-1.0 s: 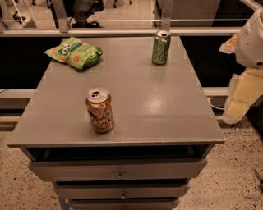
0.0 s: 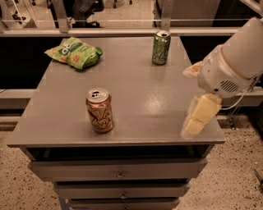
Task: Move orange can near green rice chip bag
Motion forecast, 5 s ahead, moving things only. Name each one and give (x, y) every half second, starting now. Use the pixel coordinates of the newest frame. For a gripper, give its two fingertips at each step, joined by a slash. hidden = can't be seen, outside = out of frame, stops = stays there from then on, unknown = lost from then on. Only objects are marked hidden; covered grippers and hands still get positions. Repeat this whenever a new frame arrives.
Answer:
orange can: (100, 111) (100, 111) (100, 111) (100, 111) (100, 111) (100, 108) (108, 93) (108, 91) (103, 89) (93, 77) (83, 63)
robot gripper with yellow fingers: (186, 136)/(184, 73) (152, 145)/(154, 85) (126, 143)/(133, 86) (104, 139)/(116, 87) (85, 135)/(100, 90) (82, 124)/(95, 90) (90, 103)/(101, 75) (89, 101)/(100, 73) (84, 98)/(95, 71) (76, 84)/(86, 62) (67, 69)/(78, 50)

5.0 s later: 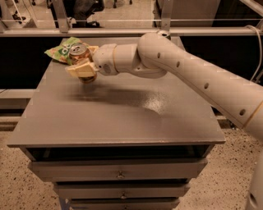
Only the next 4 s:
orange can: (83, 63) (81, 58) (84, 55) (87, 53) (90, 54) (93, 55) stops
robot gripper with yellow fingers: (67, 69)/(78, 50) (66, 64)/(77, 46) (69, 61)/(80, 43) (73, 60)/(85, 40) (76, 64)/(93, 38) (78, 69)/(102, 35) (85, 69)/(113, 32) (102, 67)/(130, 28) (125, 67)/(151, 25)

